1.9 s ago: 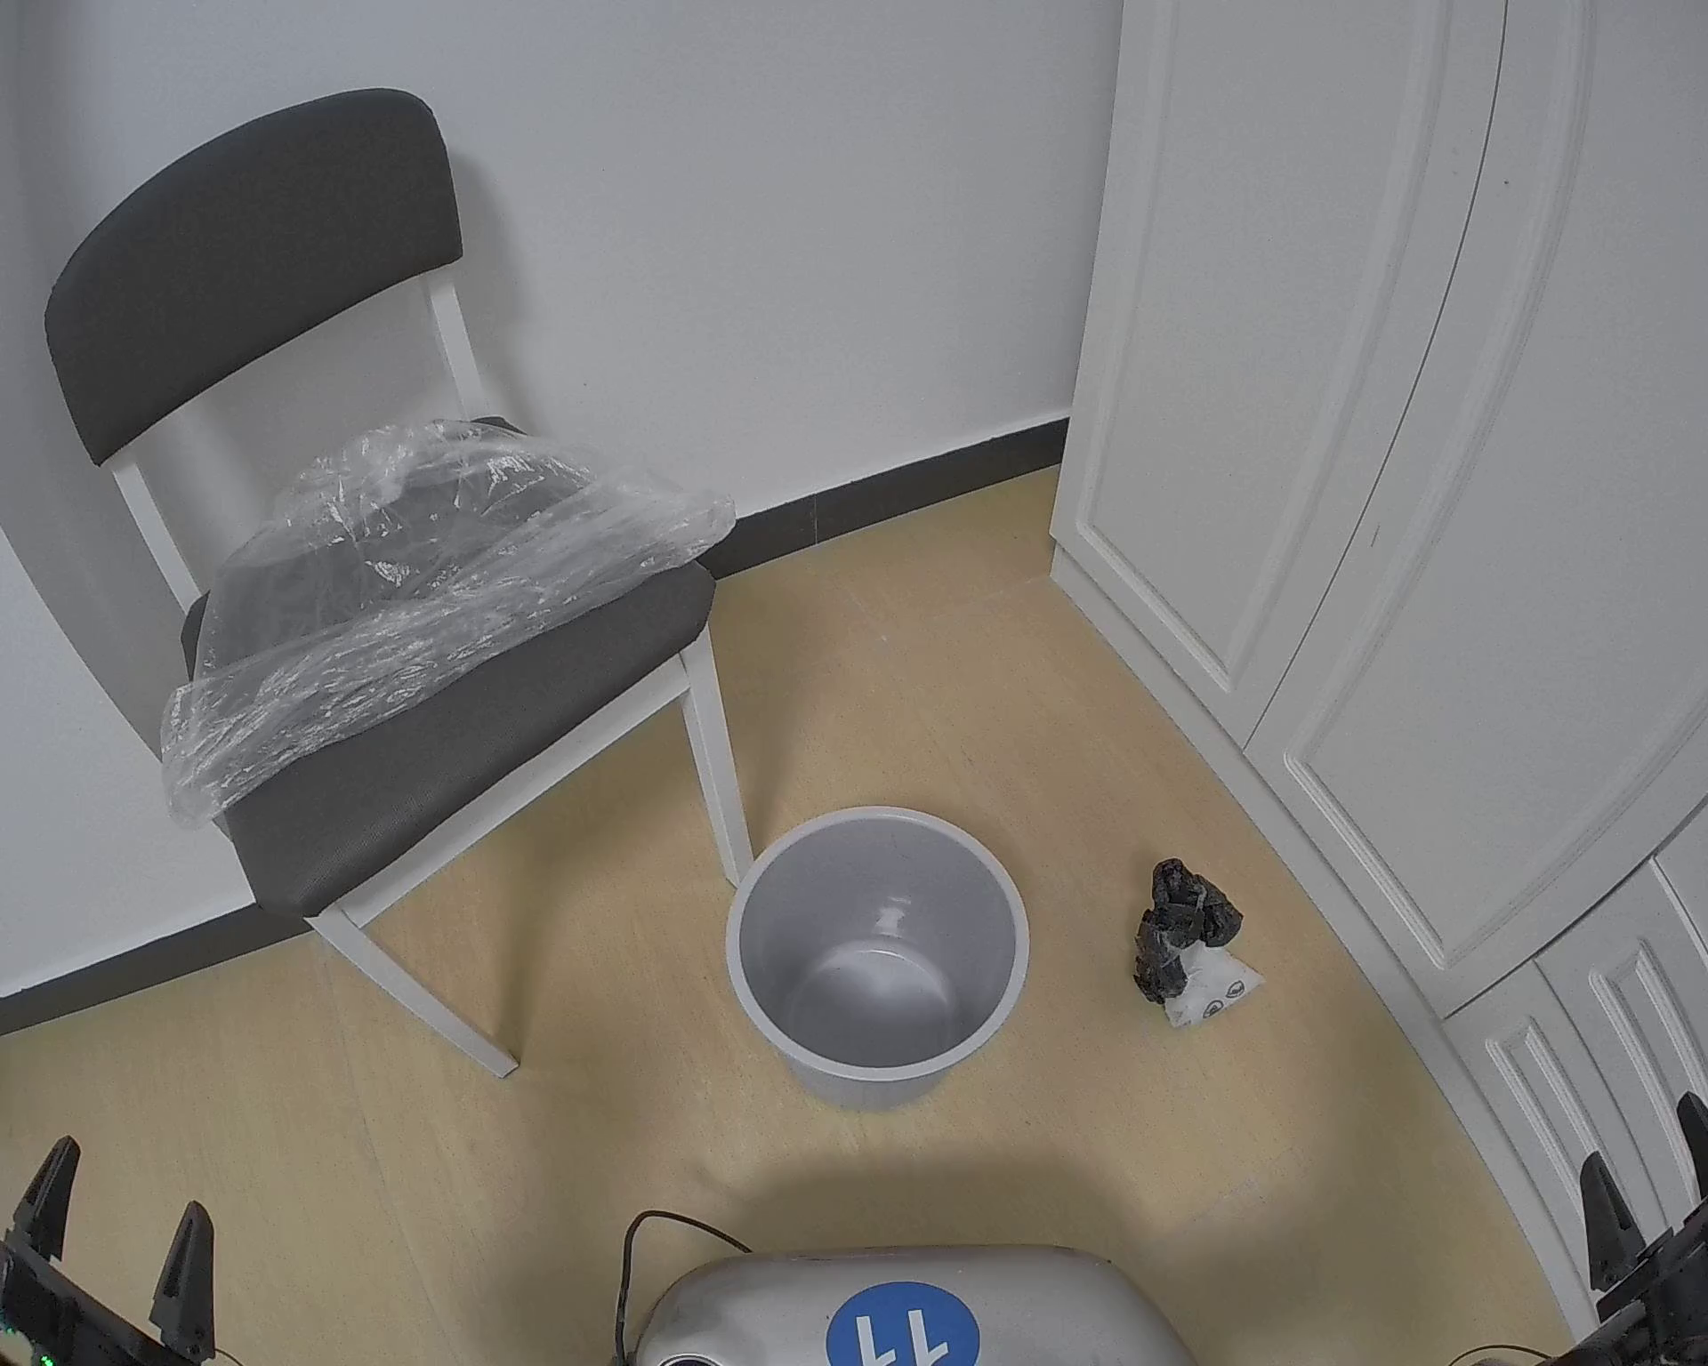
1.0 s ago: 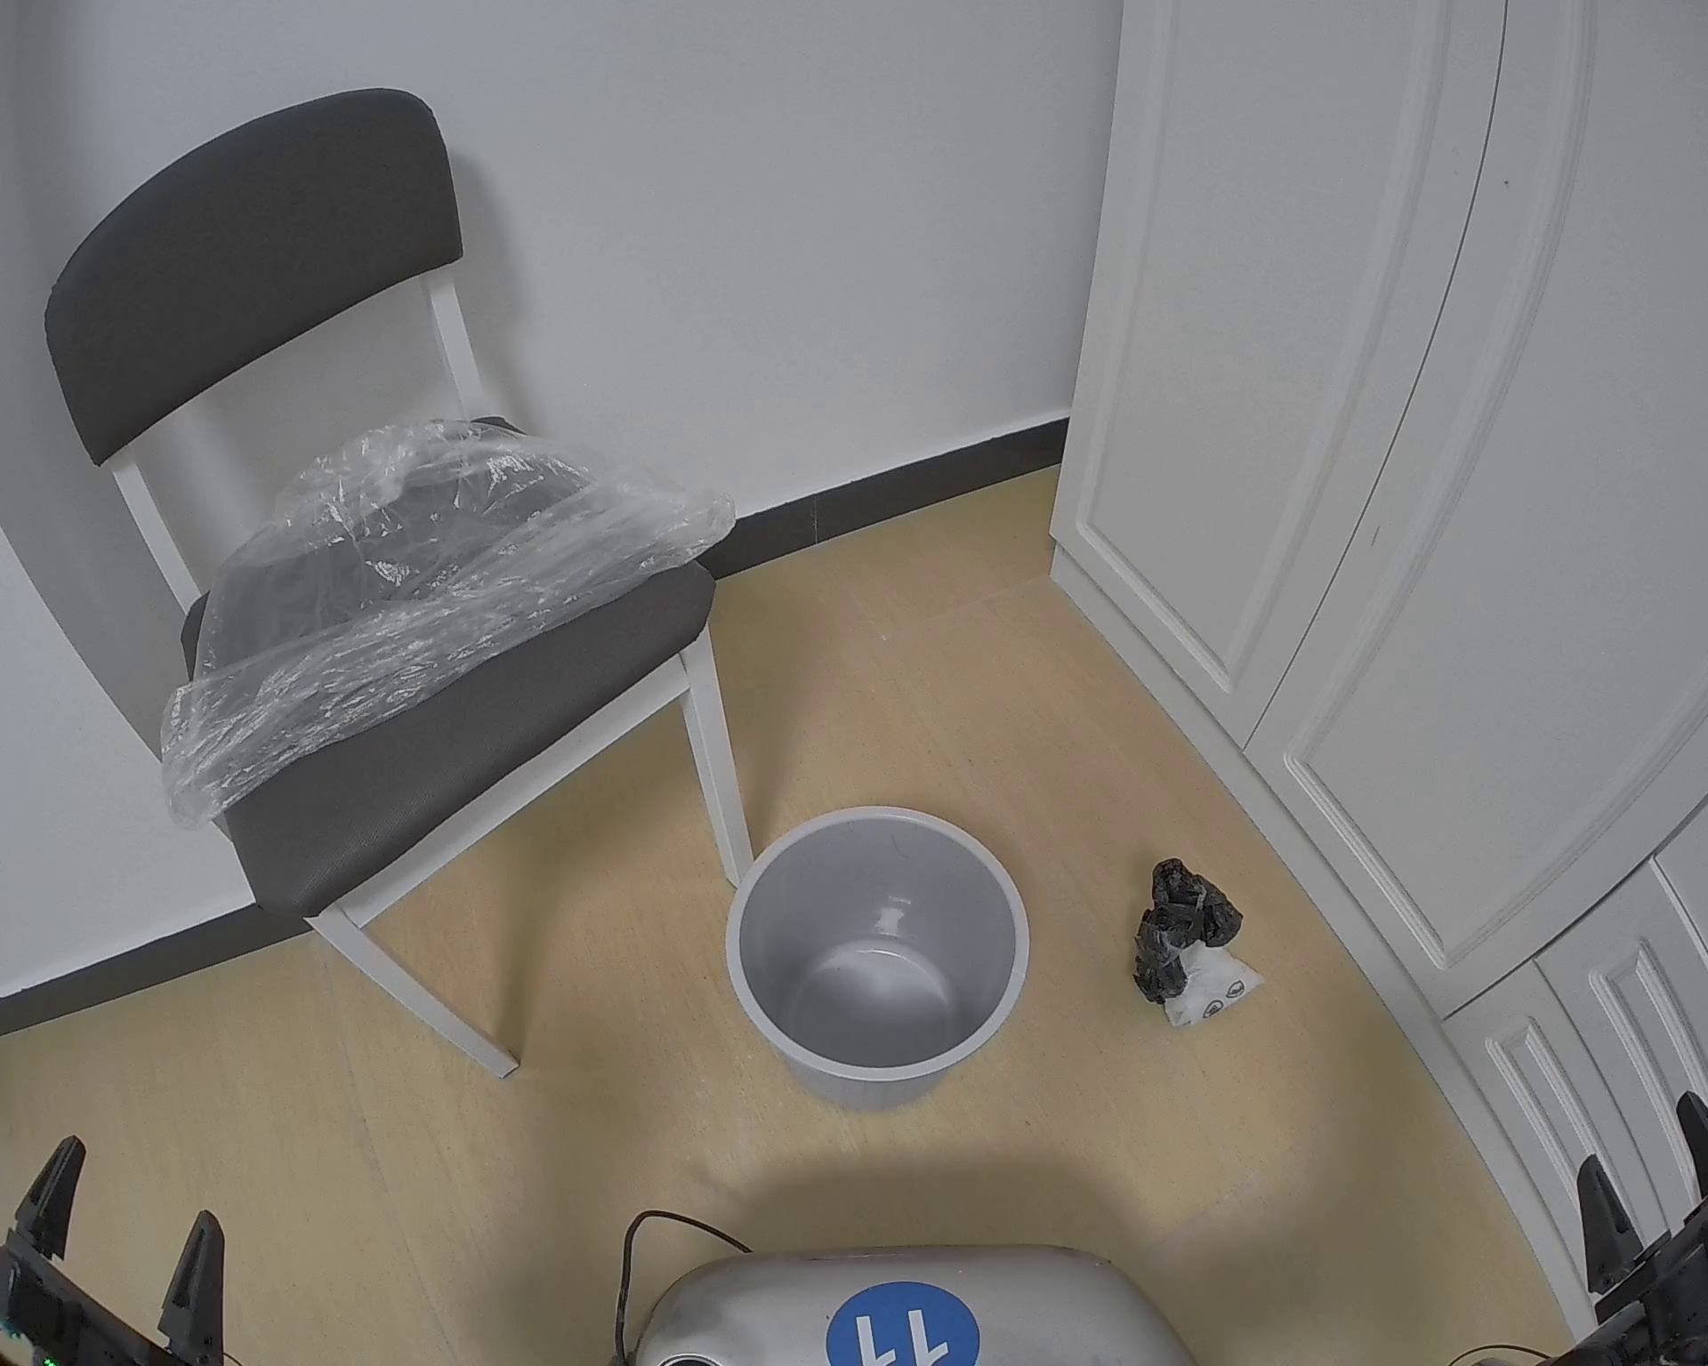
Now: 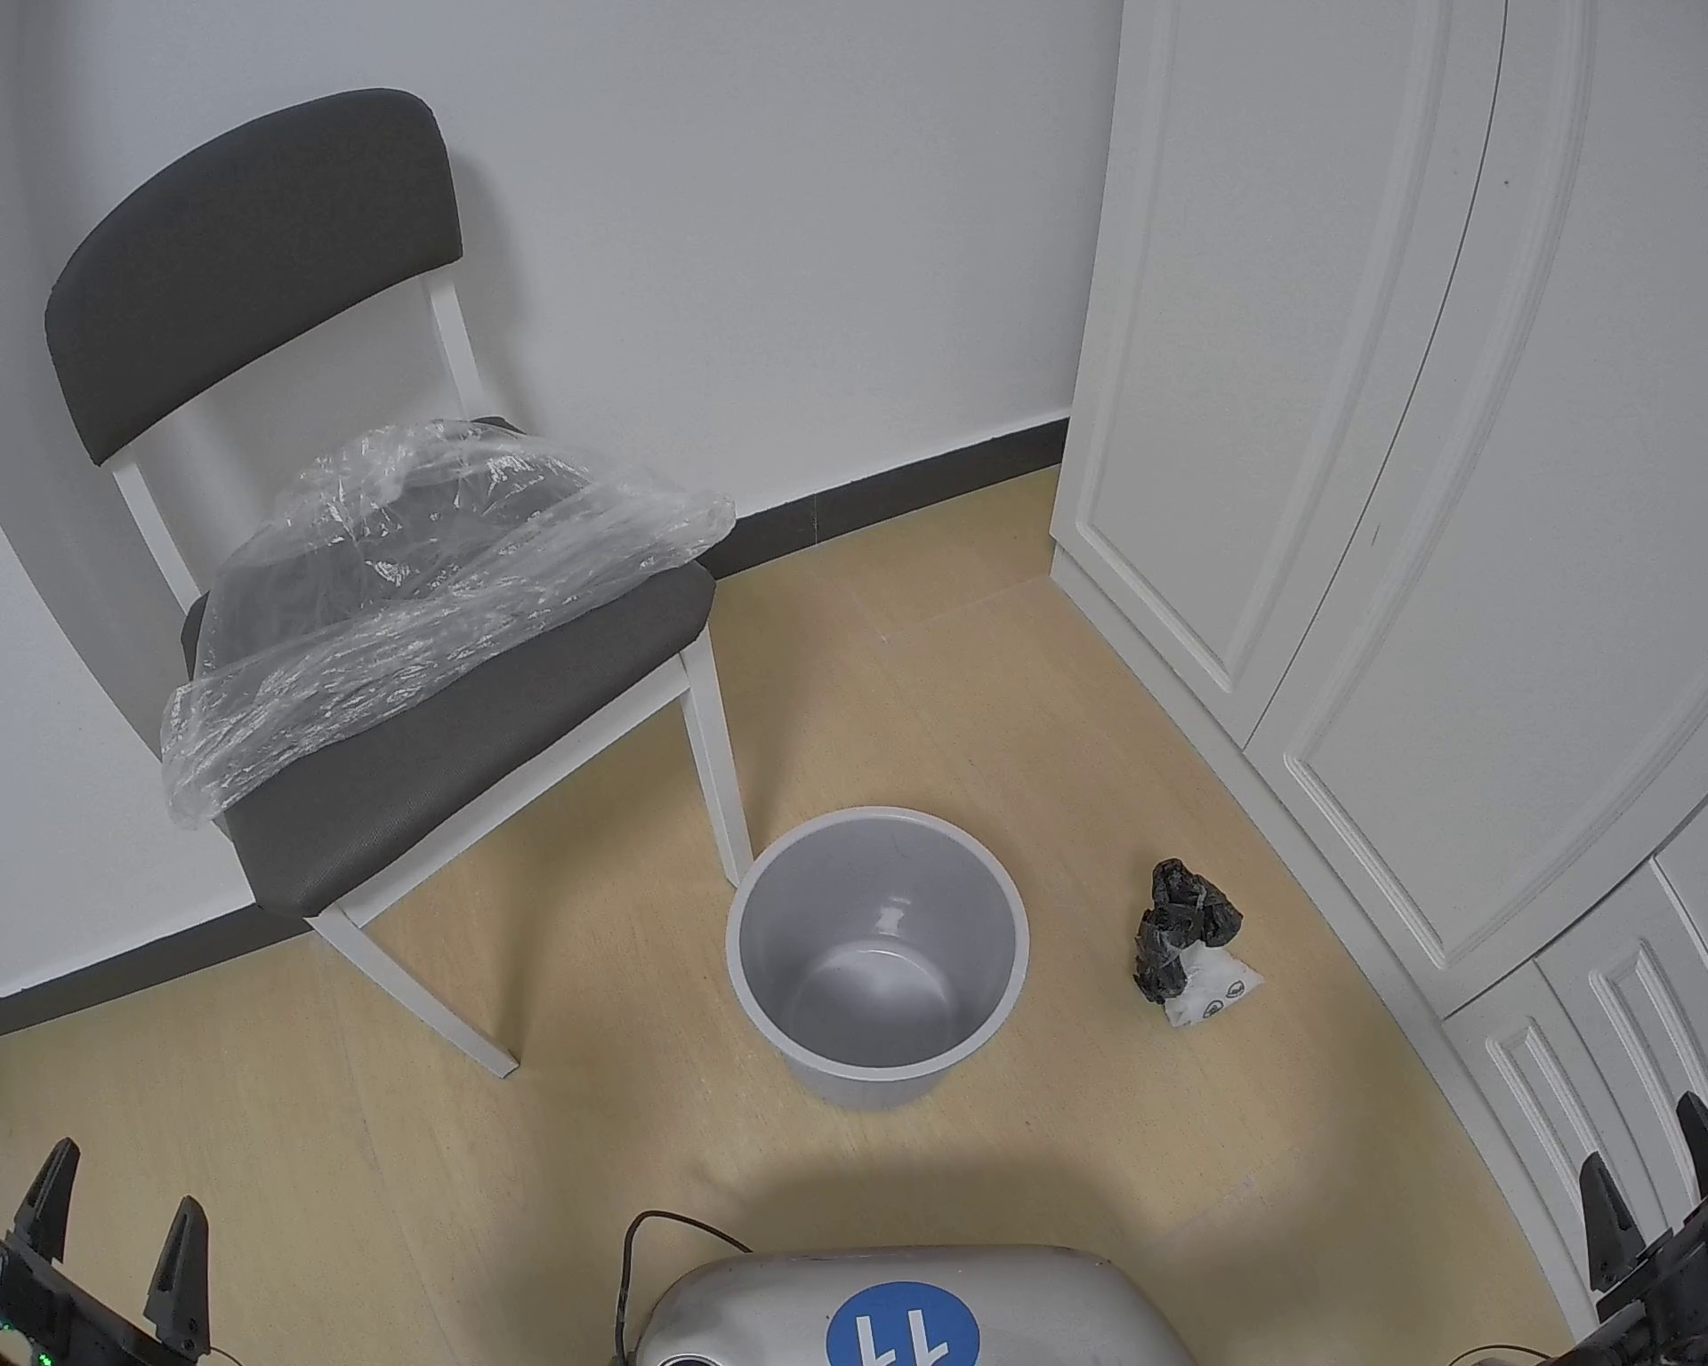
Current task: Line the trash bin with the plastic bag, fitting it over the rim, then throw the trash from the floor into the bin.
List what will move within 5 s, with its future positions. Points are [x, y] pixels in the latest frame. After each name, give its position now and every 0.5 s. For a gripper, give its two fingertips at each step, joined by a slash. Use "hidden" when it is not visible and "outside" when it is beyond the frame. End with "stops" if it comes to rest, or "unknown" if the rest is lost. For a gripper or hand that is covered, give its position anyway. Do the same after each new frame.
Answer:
robot's left gripper: [73, 1146]/[190, 1200] [76, 1144]/[200, 1209] [77, 1144]/[202, 1211] [3, 1067]/[109, 1164] outside/[82, 902] [56, 742]/[171, 771] [179, 759]/[304, 811] [250, 738]/[393, 788] [211, 683]/[347, 732] [189, 705]/[315, 745] [147, 658]/[270, 676]
robot's right gripper: [1594, 1158]/[1683, 1101] [1595, 1158]/[1685, 1098] outside outside [1683, 541]/outside [1592, 530]/[1672, 594] [1549, 567]/[1637, 620] [1515, 594]/[1609, 639] [1486, 609]/[1586, 643] [1508, 590]/[1605, 628] [1504, 597]/[1601, 634]

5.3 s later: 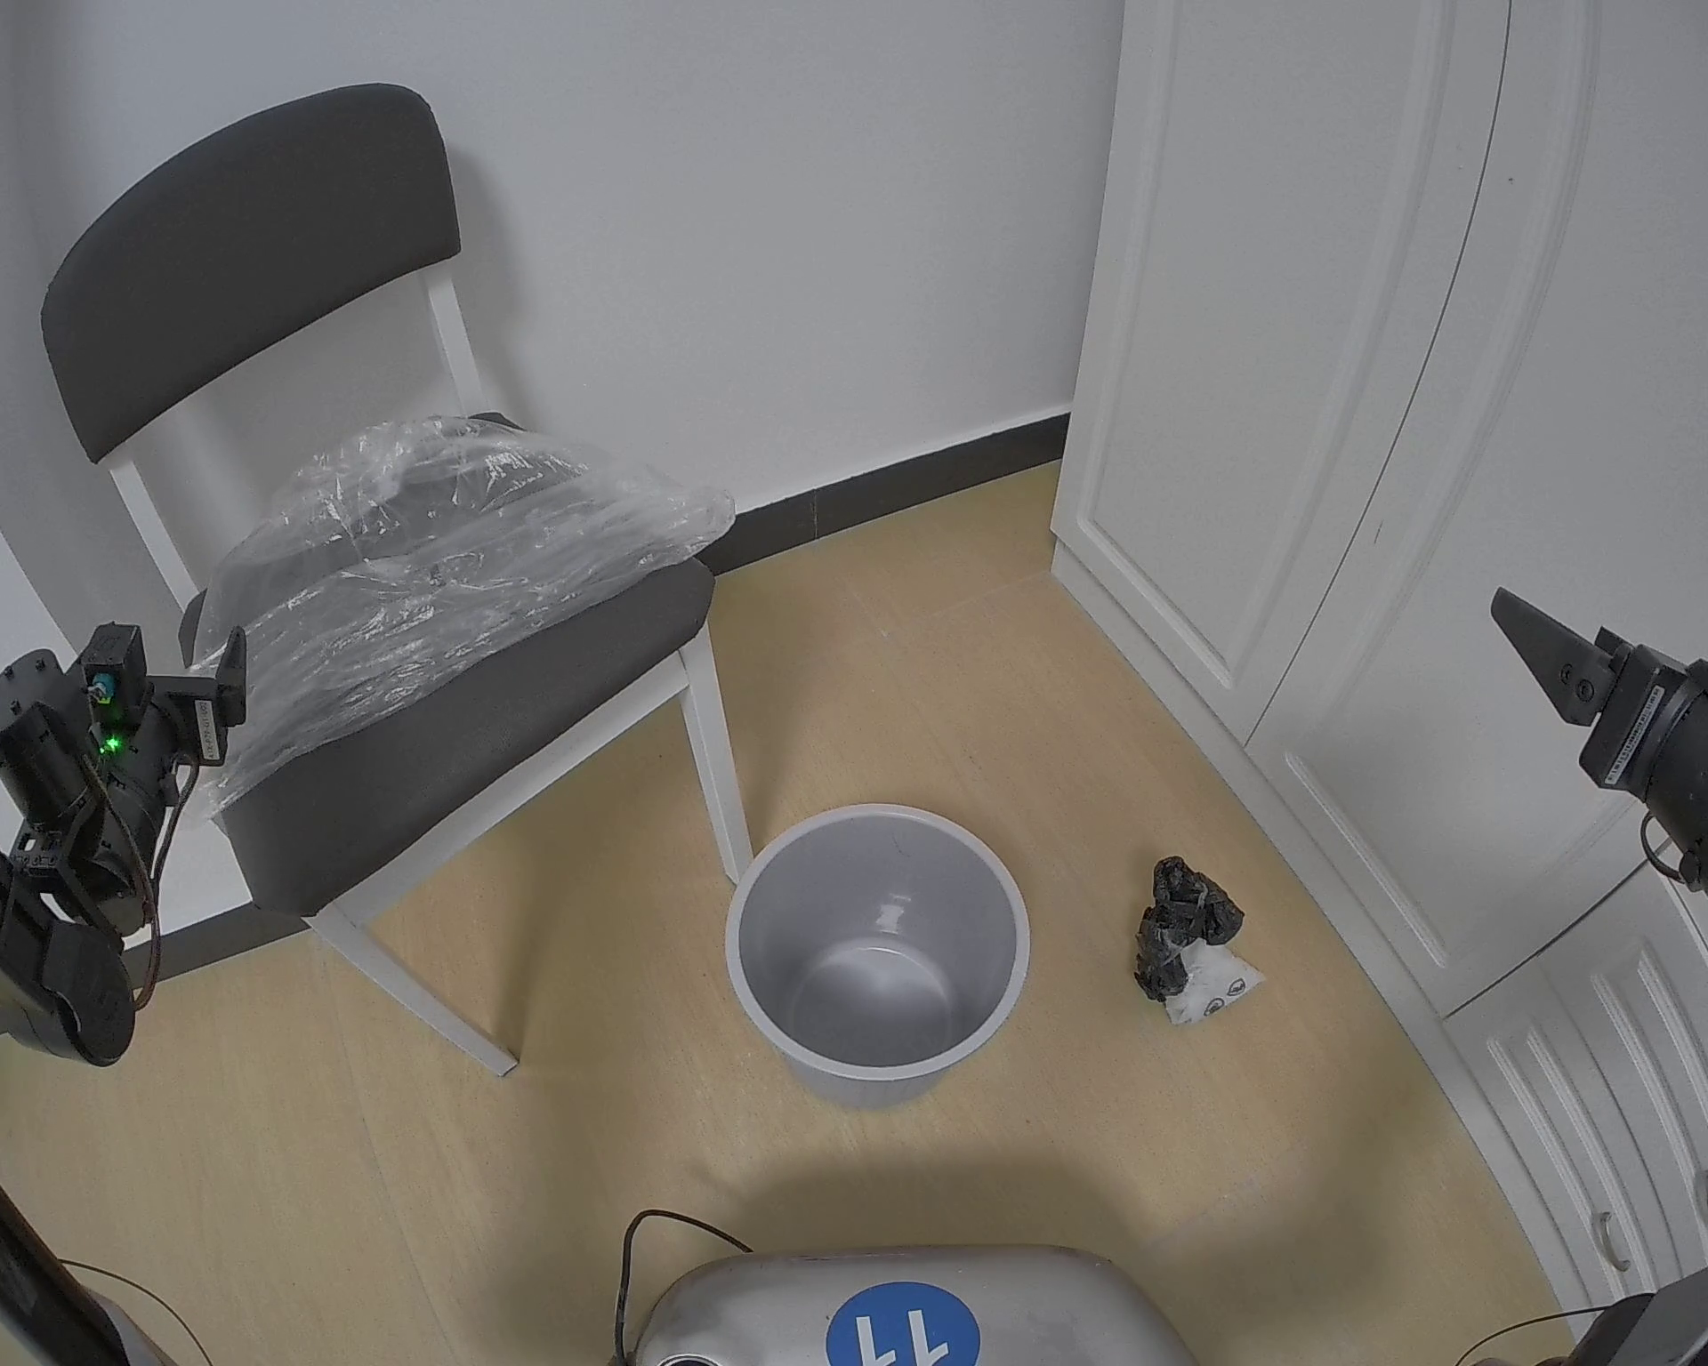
robot's left gripper: [112, 636]/[232, 638] [168, 695]/[290, 724] [193, 700]/[312, 720] [107, 647]/[214, 630] [111, 664]/[214, 645] [171, 696]/[274, 684] [179, 649]/[289, 638] [257, 661]/[376, 671] [186, 656]/[298, 657] [173, 656]/[259, 655] [243, 651]/[249, 651]
robot's right gripper: [1503, 599]/[1600, 636] [1493, 621]/[1592, 652] [1471, 646]/[1574, 672] [1470, 647]/[1573, 673] [1467, 650]/[1571, 675] [1468, 650]/[1572, 675] [1468, 650]/[1572, 676] [1464, 659]/[1568, 682] [1462, 661]/[1567, 684] [1456, 667]/[1561, 689] [1444, 662]/[1550, 684]

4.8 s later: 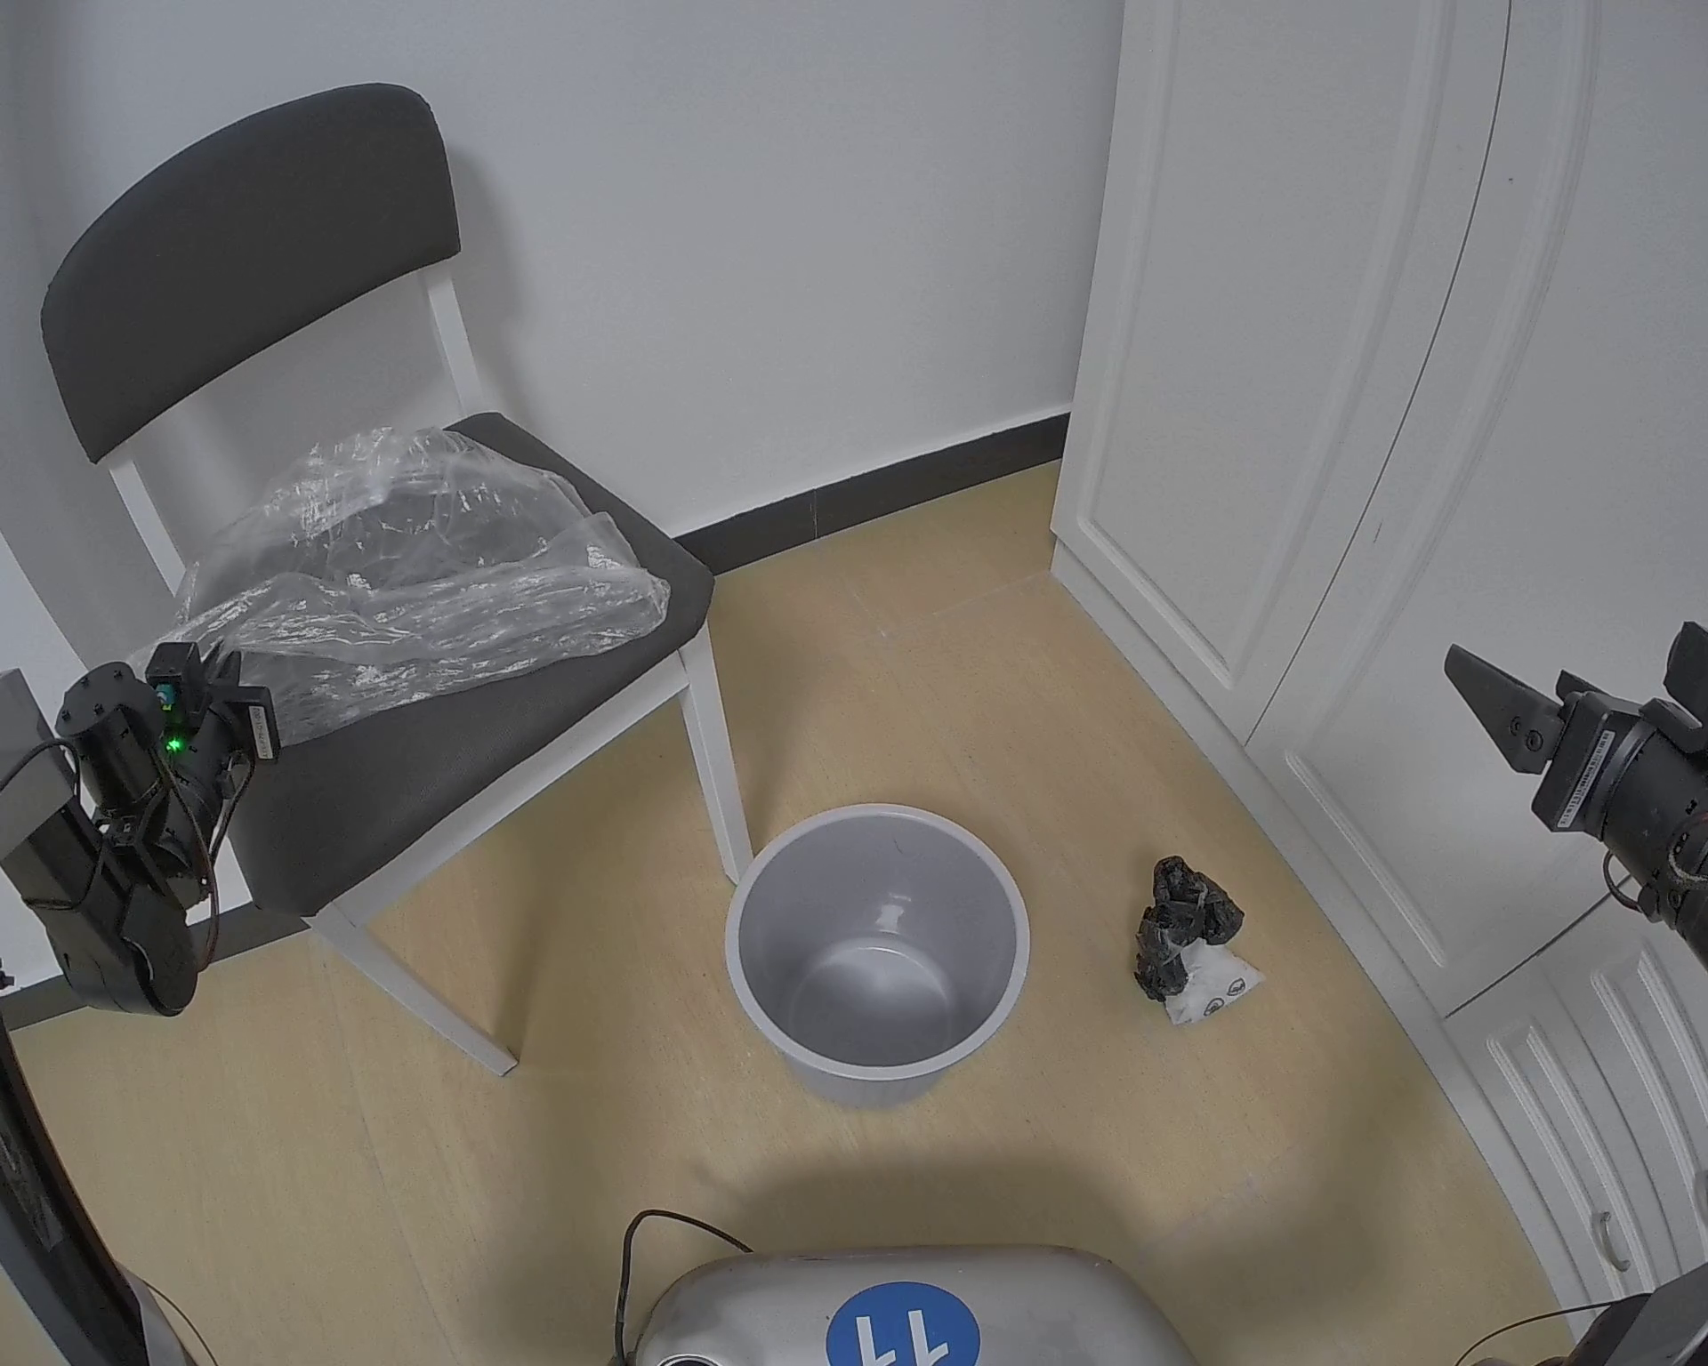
clear plastic bag: [403, 582] [464, 576] [585, 636] [692, 748] [738, 854] [694, 890] [645, 830] [632, 808] [633, 812] [640, 800] [651, 760]
robot's left gripper: [224, 652]/[230, 652] [319, 643]/[326, 644] [491, 599]/[500, 599] [610, 581]/[620, 582] [606, 557]/[616, 557] [590, 541]/[600, 541] [545, 487]/[556, 487] stops
robot's right gripper: [1456, 655]/[1561, 680] [1406, 702]/[1518, 712] [1340, 803]/[1462, 785] [1269, 930]/[1397, 884] [1228, 998]/[1359, 941] [1108, 1090]/[1256, 1010] [933, 1177]/[1114, 1053] [863, 1263]/[1030, 1171] [798, 1249]/[959, 1184] [790, 1145]/[948, 1113] [924, 906]/[1060, 929]

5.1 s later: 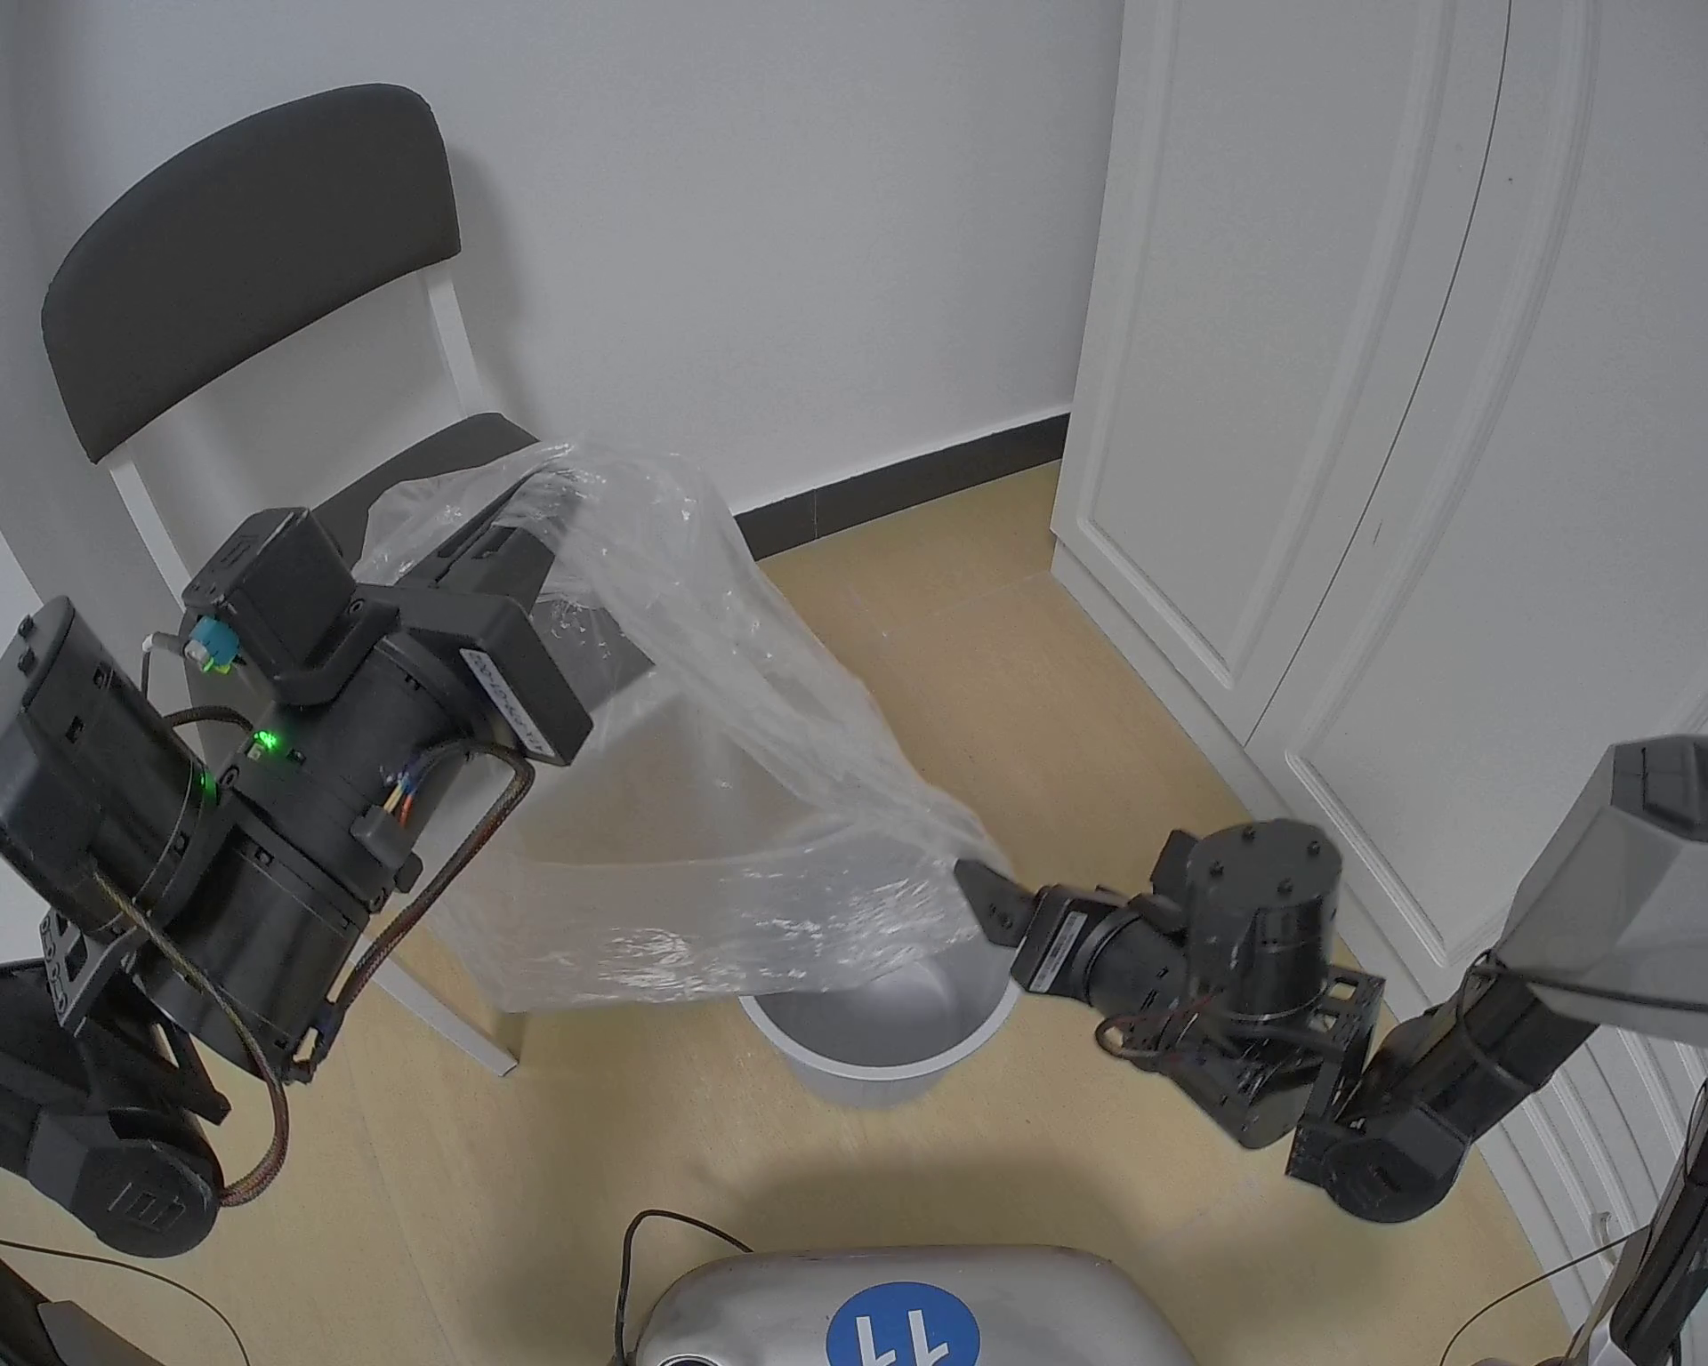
clear plastic bag: [654, 752] [702, 766] [686, 800] [680, 811] [678, 808] [624, 806] [627, 798] [636, 795] [641, 781] [646, 779] [713, 798]
robot's left gripper: [555, 484]/[566, 484] [575, 495]/[587, 495] [581, 497]/[593, 497] [552, 555]/[563, 556] [547, 532]/[559, 533] [548, 511]/[560, 511] [537, 485]/[549, 485] [550, 489]/[562, 488] [535, 477]/[547, 477] [537, 483]/[549, 482] [539, 543]/[550, 543]
robot's right gripper: [965, 864]/[1095, 894] [858, 964]/[998, 980] [807, 1048]/[938, 1064] [915, 950]/[1035, 982] [788, 1056]/[920, 1072] [776, 1021]/[895, 1055] [751, 1018]/[867, 1058] [739, 1030]/[855, 1067] [766, 1007]/[879, 1046] [798, 993]/[862, 1015] [891, 965]/[898, 965]

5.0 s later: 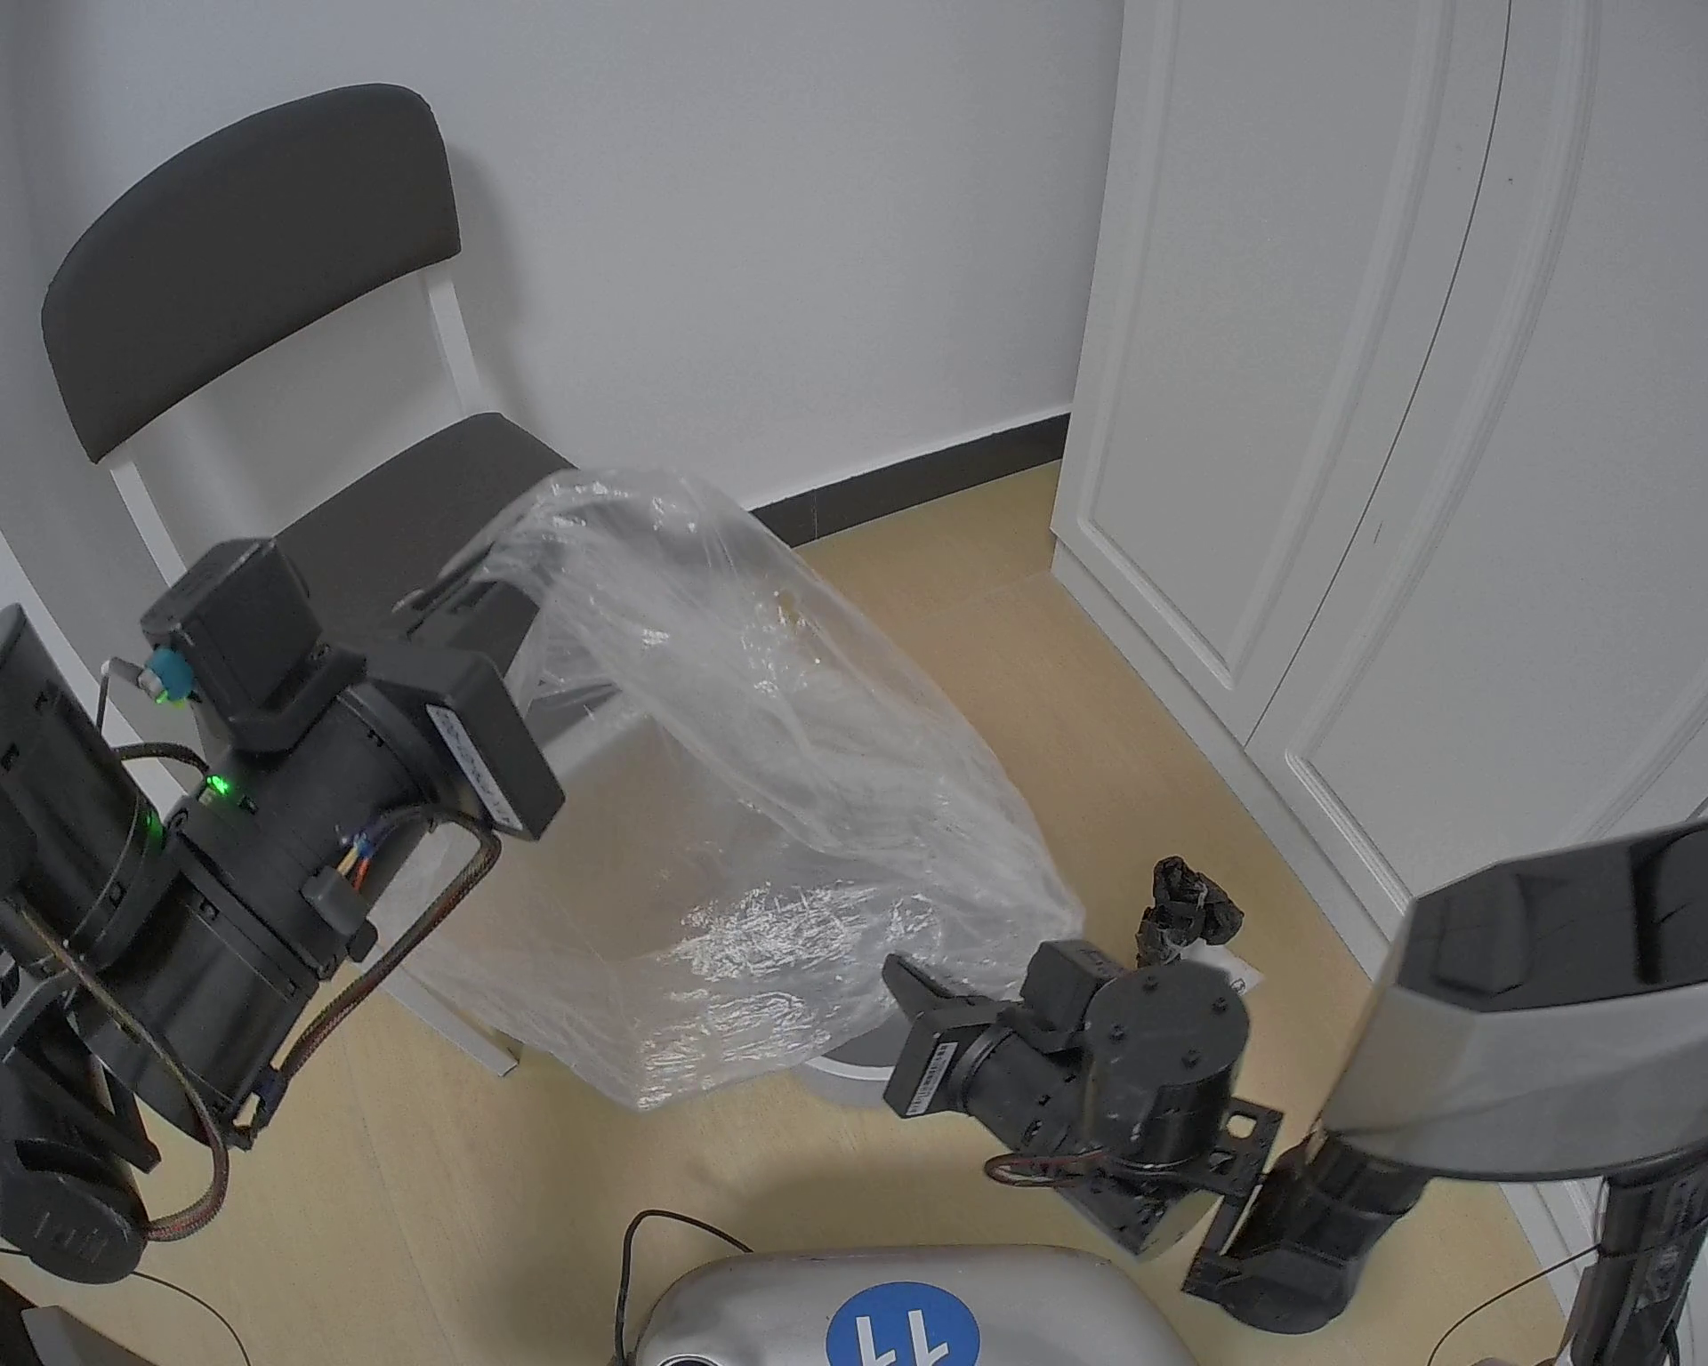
clear plastic bag: [713, 798] [841, 931] [878, 934] [889, 923] [911, 908] [918, 915] [909, 918] [907, 920] [902, 963] [913, 963] [924, 999]
robot's left gripper: [539, 543]/[550, 543] [539, 741]/[550, 745] [497, 751]/[507, 754] [467, 729]/[477, 732] [450, 752]/[461, 756] [446, 776]/[456, 780] [427, 771]/[436, 774] [410, 765]/[420, 768] [400, 764]/[409, 767] [413, 777]/[422, 780] [517, 857]/[527, 862]
robot's right gripper: [891, 965]/[898, 965] [1102, 1009]/[1109, 1006] [1235, 938]/[1242, 934] [1282, 942]/[1289, 937] [1372, 912]/[1379, 907] [1391, 913]/[1398, 908] [1412, 928]/[1419, 922] [1423, 937]/[1429, 932] [1437, 935]/[1443, 930] [1439, 927]/[1446, 921] [1399, 951]/[1405, 945]

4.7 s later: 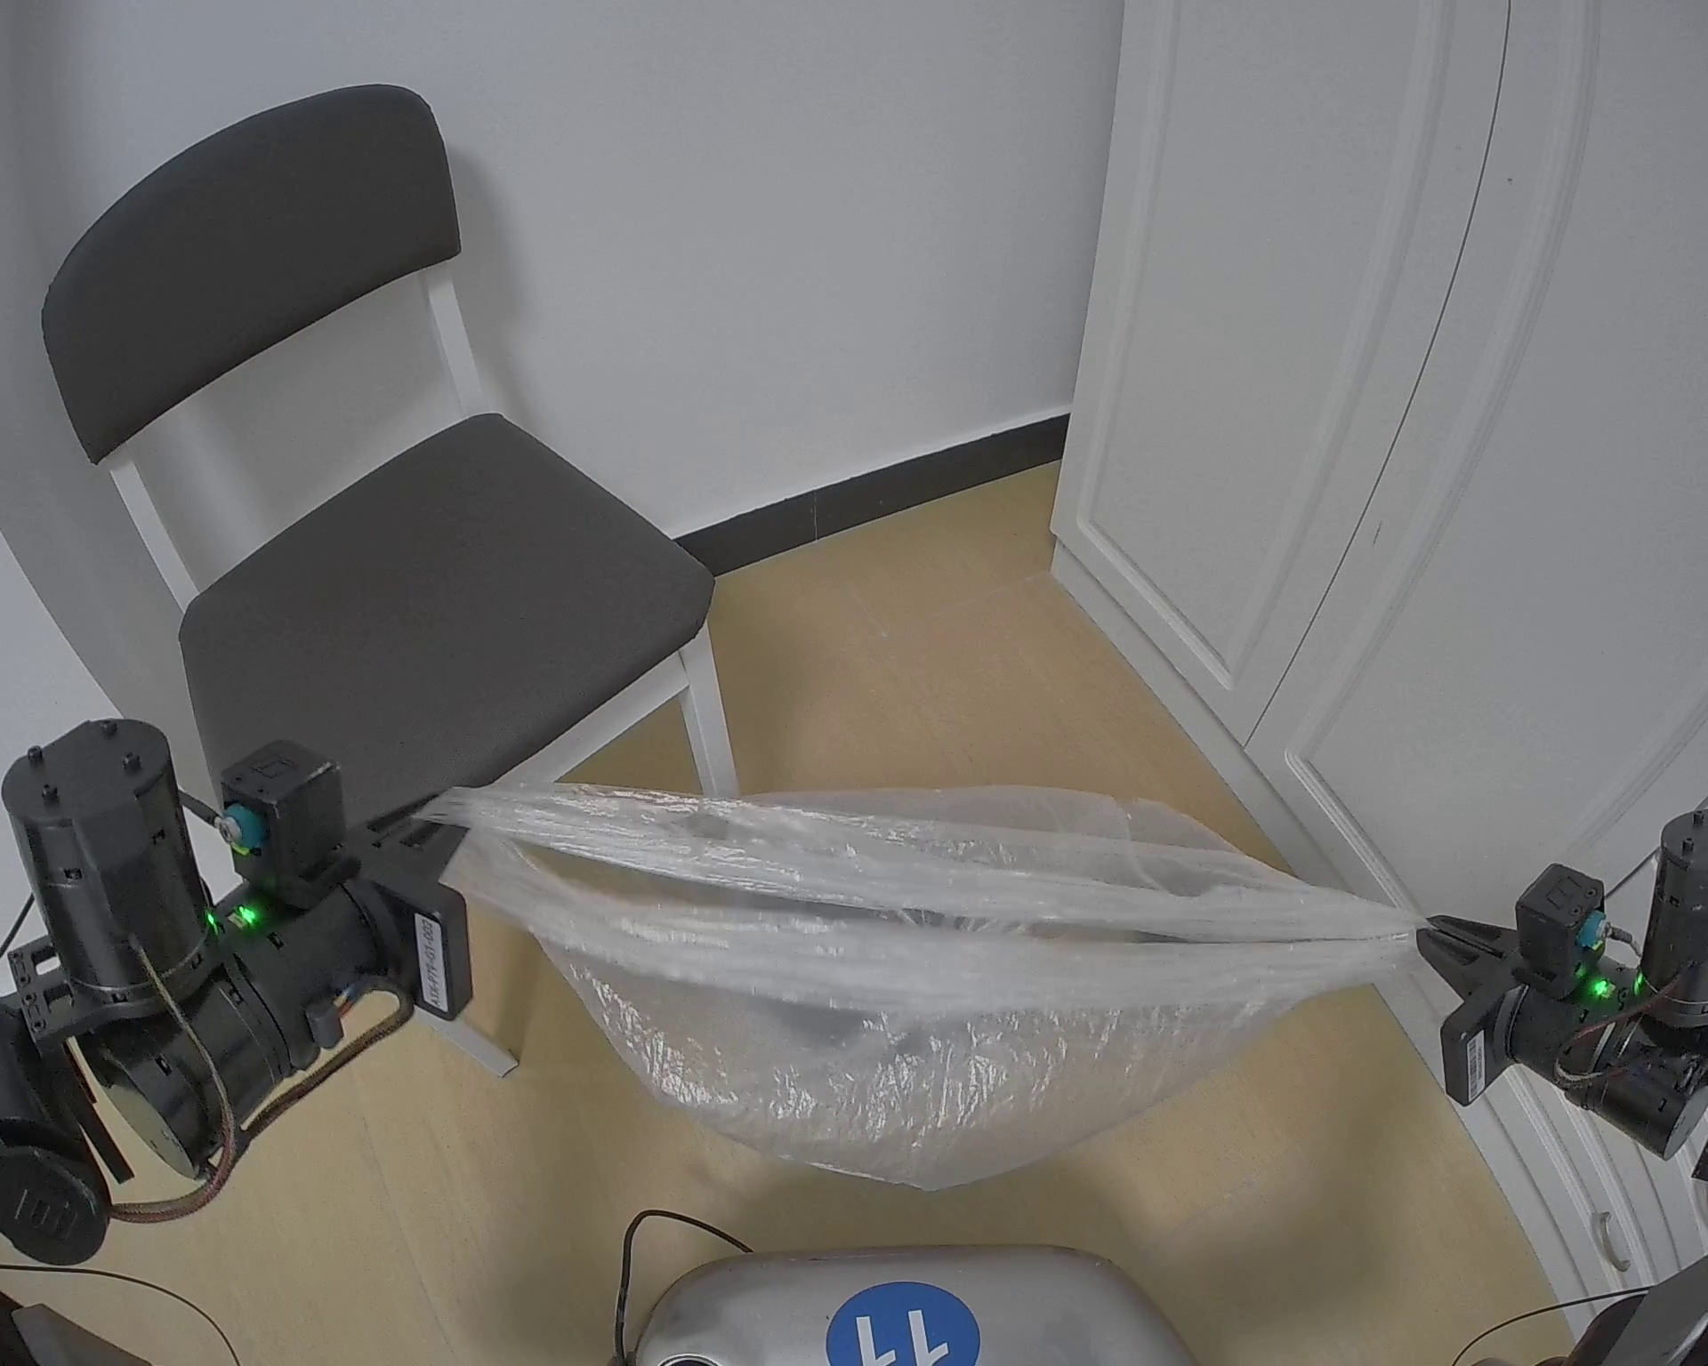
clear plastic bag: [918, 968] [929, 1019] [944, 979] [946, 944] [909, 928] [905, 915] [902, 902] [904, 901] [914, 923] [921, 942] [919, 944]
robot's left gripper: [453, 804]/[463, 808] [545, 879]/[555, 885] [645, 822]/[656, 826] [739, 805]/[749, 808] [714, 755]/[723, 755] [694, 716]/[702, 714] [700, 707]/[707, 705] [767, 767]/[774, 765] [711, 804]/[718, 802] [641, 845]/[648, 844] [611, 874]/[618, 874]
robot's right gripper: [1426, 932]/[1432, 927] [1373, 954]/[1379, 948] [1283, 898]/[1290, 893] [1195, 854]/[1202, 851] [1147, 855]/[1153, 854] [1155, 821]/[1161, 821] [1129, 818]/[1135, 819] [1109, 836]/[1114, 837] [1155, 887]/[1161, 886] [1240, 948]/[1245, 946] [1253, 982]/[1258, 980]

